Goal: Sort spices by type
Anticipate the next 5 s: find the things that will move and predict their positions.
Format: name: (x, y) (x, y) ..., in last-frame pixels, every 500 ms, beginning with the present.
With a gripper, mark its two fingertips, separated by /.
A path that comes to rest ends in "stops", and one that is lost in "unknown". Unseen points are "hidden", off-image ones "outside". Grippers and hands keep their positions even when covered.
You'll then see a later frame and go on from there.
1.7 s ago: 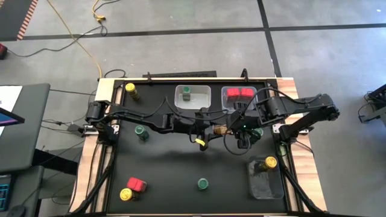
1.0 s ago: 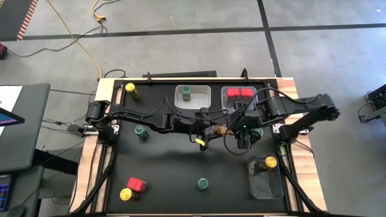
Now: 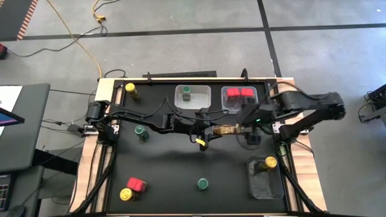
yellow-capped spice bottle: (226, 130) (227, 130) (227, 130) (227, 130) (228, 129) (228, 129) (228, 129) (228, 129) (229, 129) (236, 129) (253, 131)
robot's left gripper: (222, 126)/(222, 136) (221, 127)/(223, 136) (222, 130)/(223, 140) (223, 128)/(224, 138) (223, 128)/(224, 137) (224, 127)/(225, 137) (224, 127)/(225, 137) (224, 128)/(225, 137) (223, 127)/(225, 137) (223, 125)/(225, 137) (211, 131)/(212, 144)
robot's right gripper: (238, 135)/(237, 117) (248, 134)/(250, 120) (241, 136)/(242, 123) (237, 136)/(237, 123) (234, 136)/(234, 124) (234, 135)/(234, 125) (234, 135)/(233, 125) (234, 135)/(234, 125) (234, 135)/(234, 125) (240, 134)/(240, 124) (257, 136)/(259, 127)

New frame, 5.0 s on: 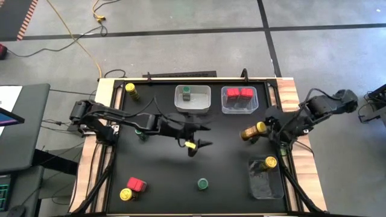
robot's left gripper: (211, 131)/(212, 144) (210, 145)/(208, 159) (187, 139)/(186, 152) (183, 136)/(183, 150) stops
robot's right gripper: (257, 136)/(259, 127) (260, 153)/(263, 143) (263, 166)/(265, 155) (262, 168)/(263, 156) (261, 167)/(262, 155) (260, 167)/(262, 156) stops

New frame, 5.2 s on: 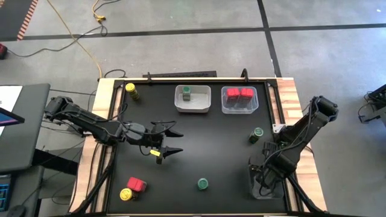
robot's right gripper: (261, 169)/(263, 159) (260, 168)/(262, 157) (261, 169)/(263, 158) (261, 169)/(262, 158) (261, 167)/(262, 156) (260, 169)/(262, 156) (260, 171)/(263, 156) (268, 157)/(274, 143) (260, 146)/(270, 137) (260, 148)/(269, 137) (261, 134)/(265, 119)

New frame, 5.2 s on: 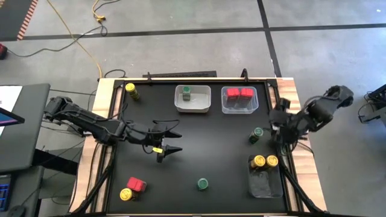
green-capped spice jar: (256, 136) (256, 136) (256, 136) (256, 136) (256, 136) hidden hidden hidden hidden hidden (230, 113)
robot's right gripper: (264, 128)/(267, 112) (271, 123)/(272, 108) (268, 127)/(268, 111) (267, 131)/(263, 116) (265, 133)/(257, 120) (264, 133)/(253, 123) (261, 137)/(250, 128) (261, 138)/(251, 130) (260, 138)/(252, 132) (255, 136)/(248, 130) (230, 111)/(230, 101)

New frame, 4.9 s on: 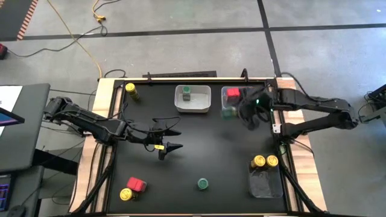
green-capped spice jar: (230, 113) hidden hidden hidden (197, 95) stops
robot's left gripper: (182, 134)/(183, 146) (183, 127)/(184, 140) (176, 118)/(177, 131) (173, 120)/(173, 133) stops
robot's right gripper: (234, 116)/(232, 106) (216, 104)/(216, 95) (205, 94)/(205, 86) (201, 96)/(201, 88) (199, 97)/(200, 90) stops

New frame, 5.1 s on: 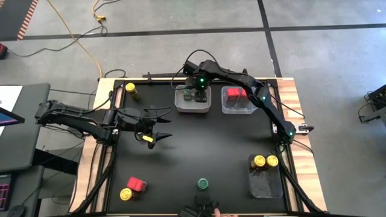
robot's left gripper: (171, 122)/(172, 134) (171, 122)/(172, 134) (171, 120)/(172, 132) (170, 113)/(172, 125) (169, 111)/(172, 124) (171, 120)/(175, 134) (174, 143)/(175, 160) (165, 161)/(167, 178) (143, 167)/(153, 180) (146, 168)/(146, 185) (144, 178)/(139, 194)
robot's right gripper: (198, 98)/(199, 89) (204, 94)/(207, 85) (208, 97)/(212, 89) (226, 116)/(232, 108) (225, 124)/(231, 116) (227, 133)/(231, 123) (233, 144)/(235, 132) (234, 146)/(235, 134) stops

